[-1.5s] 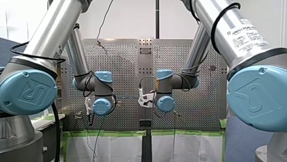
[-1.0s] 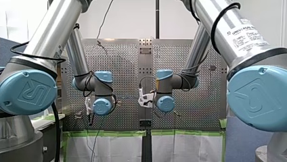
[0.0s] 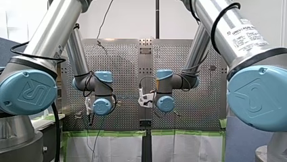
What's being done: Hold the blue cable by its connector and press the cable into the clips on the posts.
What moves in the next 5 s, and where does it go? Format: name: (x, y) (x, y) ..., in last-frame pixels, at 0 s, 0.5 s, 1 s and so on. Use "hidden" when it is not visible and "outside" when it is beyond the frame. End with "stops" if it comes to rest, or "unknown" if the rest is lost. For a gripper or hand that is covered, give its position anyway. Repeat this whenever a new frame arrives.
blue cable with connector: (110, 110) (110, 110) (110, 110) (110, 110) (110, 110) (110, 110) (110, 110) (110, 110) (109, 111) (107, 111) (105, 102)
robot's left gripper: (113, 99) (113, 99) (113, 99) (113, 99) (113, 99) (113, 99) (113, 99) (113, 99) (113, 97) (111, 101) (113, 90)
robot's right gripper: (153, 96) (153, 96) (153, 96) (153, 96) (153, 96) (153, 96) (153, 96) (153, 96) (153, 106) (155, 112) (151, 95)

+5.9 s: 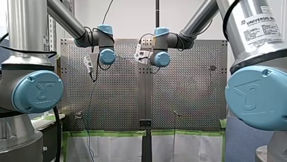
blue cable with connector: (96, 81) (91, 70) (84, 70) (74, 71) (71, 70) (69, 69) (72, 70) (73, 71) (73, 71) (75, 72) (77, 72)
robot's left gripper: (106, 58) (99, 40) (95, 46) (88, 51) (81, 49) (81, 45) (84, 48) (85, 48) (86, 46) (88, 46) (89, 47)
robot's right gripper: (145, 59) (140, 44) (136, 40) (132, 37) (132, 40) (133, 41) (135, 41) (131, 38) (130, 41) (134, 45) (136, 47)

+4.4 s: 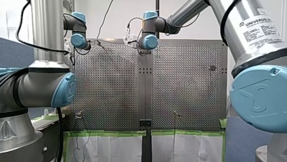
blue cable with connector: (75, 72) (76, 72) (78, 71) (80, 71) (81, 70) (81, 70) (83, 70) (84, 69) (85, 69) stops
robot's left gripper: (88, 46) (88, 48) (91, 48) (91, 45) (91, 48) (91, 48) (88, 48) (92, 49) (92, 52) (94, 42) (97, 41)
robot's right gripper: (134, 44) (136, 47) (139, 48) (144, 47) (149, 45) (149, 50) (148, 50) stops

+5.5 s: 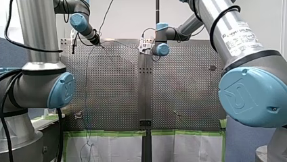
robot's left gripper: (98, 41) (97, 41) (96, 41) (97, 41) (107, 37) (116, 38) (111, 48) (109, 48) (109, 47) (108, 44) (108, 44)

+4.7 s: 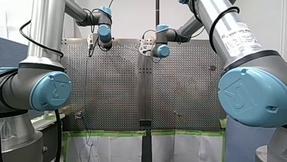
blue cable with connector: (87, 69) (87, 69) (87, 69) (87, 69) (87, 68) (90, 67) (94, 66) (98, 66) (101, 65) (105, 66) (108, 66)
robot's left gripper: (108, 46) (109, 43) (109, 46) (109, 46) (111, 50) (117, 62) (126, 79) (132, 88) (133, 94) (134, 101) (136, 108)
robot's right gripper: (147, 52) (147, 52) (147, 52) (147, 52) (151, 59) (158, 67) (160, 74) (163, 81) (171, 88) (175, 100) (185, 116)

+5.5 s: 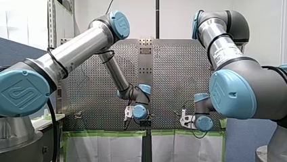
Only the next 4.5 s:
blue cable with connector: (112, 67) (115, 69) (118, 72) (120, 73) (122, 74) (123, 75) (124, 75) (124, 75) stops
robot's left gripper: (147, 114) (150, 120) (158, 117) (162, 117) (163, 120) (162, 118) (161, 115) (158, 116) (158, 115) (158, 109)
robot's right gripper: (195, 122) (205, 118) (210, 117) (218, 116) (221, 115) (213, 120) (210, 120) (213, 117) (215, 117) (216, 115)

